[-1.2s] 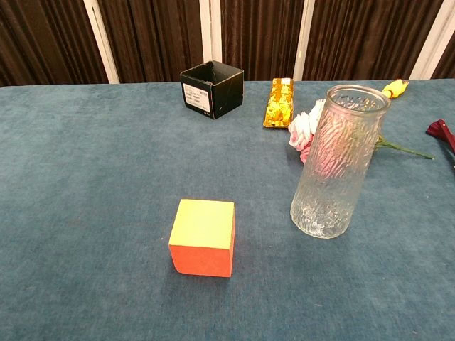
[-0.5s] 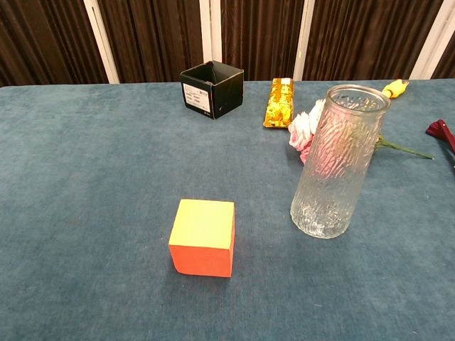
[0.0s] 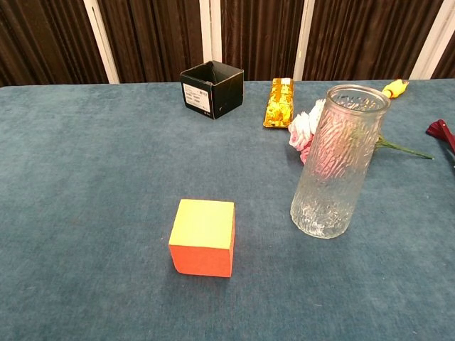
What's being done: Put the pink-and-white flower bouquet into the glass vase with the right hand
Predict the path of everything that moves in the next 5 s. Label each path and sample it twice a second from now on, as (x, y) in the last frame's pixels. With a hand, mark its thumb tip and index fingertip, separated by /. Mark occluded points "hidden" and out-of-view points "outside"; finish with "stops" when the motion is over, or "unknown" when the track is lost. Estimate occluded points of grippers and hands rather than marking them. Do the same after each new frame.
pink-and-white flower bouquet: (343, 137) (343, 137) (343, 137) (342, 137) (340, 139) (341, 125) (358, 58) (401, 16) (412, 15) (388, 16) (357, 26)
right five-fingered robot hand: outside outside (382, 149)/(360, 91) (358, 151)/(337, 108) (345, 150)/(327, 119) (343, 125)/(330, 99) (346, 91)/(340, 66) outside outside outside outside

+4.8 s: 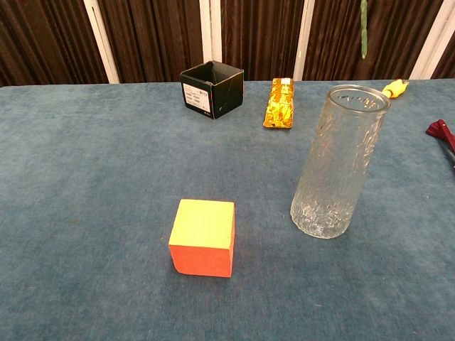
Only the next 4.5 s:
pink-and-white flower bouquet: (364, 23) (348, 32) (348, 30) (354, 23) (357, 28) (362, 47) (365, 60) (356, 66) stops
right five-fingered robot hand: outside outside outside outside outside outside (380, 9)/(366, 18) (408, 9)/(396, 24) (435, 3)/(425, 28) outside

